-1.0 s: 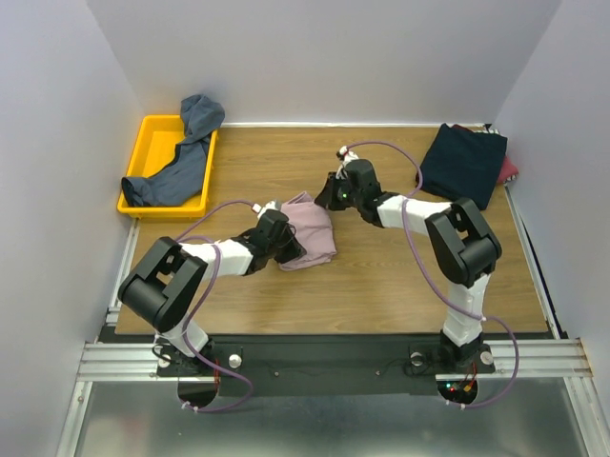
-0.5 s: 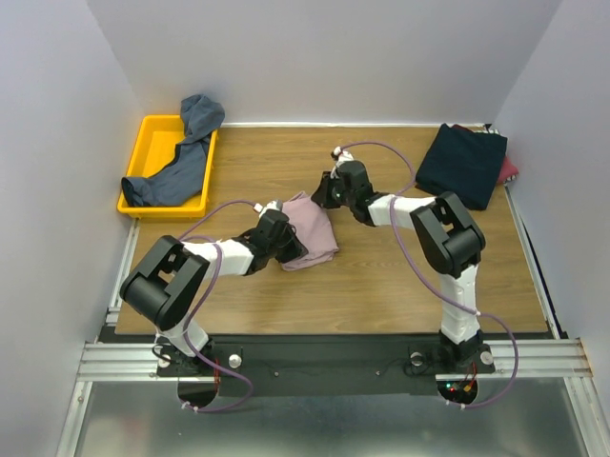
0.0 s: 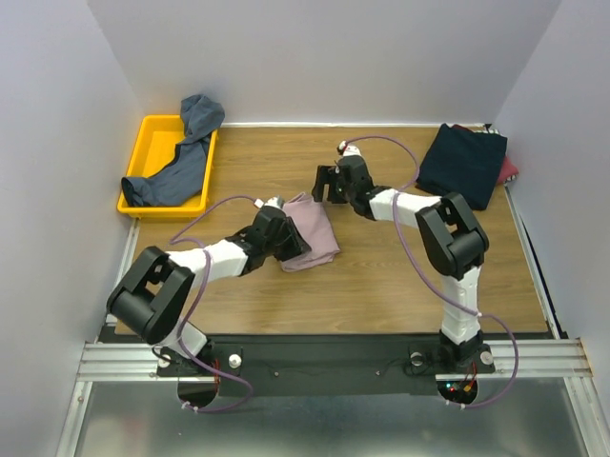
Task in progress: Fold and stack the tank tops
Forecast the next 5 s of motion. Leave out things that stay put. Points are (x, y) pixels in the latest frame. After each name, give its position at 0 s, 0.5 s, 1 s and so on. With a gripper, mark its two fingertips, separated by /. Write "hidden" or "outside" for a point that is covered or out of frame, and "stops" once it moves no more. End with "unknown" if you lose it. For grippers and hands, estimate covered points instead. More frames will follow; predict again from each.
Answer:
folded pink tank top: (304, 232) (303, 232) (302, 232) (302, 232) (311, 245) (309, 245) (313, 244) (322, 236) (348, 199) (390, 170) (412, 160)
robot's left gripper: (305, 249)/(310, 247) (280, 200)/(283, 198) (280, 213)/(281, 212) (286, 242)/(287, 241) (307, 256)/(310, 254) (287, 228)/(287, 228) (288, 246)/(288, 246) (297, 251)/(297, 251) (289, 196)/(292, 195) (274, 207)/(277, 207) (274, 211)/(277, 210)
robot's right gripper: (314, 191)/(336, 191) (322, 226)/(328, 226) (327, 255)/(332, 255) (323, 210)/(329, 211) (313, 189)/(331, 191) (346, 214)/(370, 221) (332, 244)/(353, 252) (339, 236)/(340, 236) (370, 189)/(372, 189) (413, 154)/(415, 154) (429, 139)/(431, 138)

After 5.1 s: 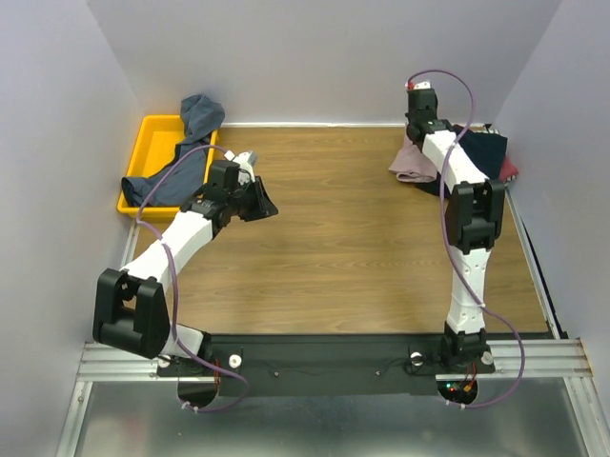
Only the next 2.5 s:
folded pink tank top: (417, 158) (433, 153) (448, 150) (455, 153) (460, 153) (461, 152)
robot's right gripper: (433, 135)/(435, 135) (452, 130)/(455, 129) (474, 136)/(477, 136) (469, 152)/(494, 156) (453, 130)/(482, 143) (354, 214)/(383, 217)

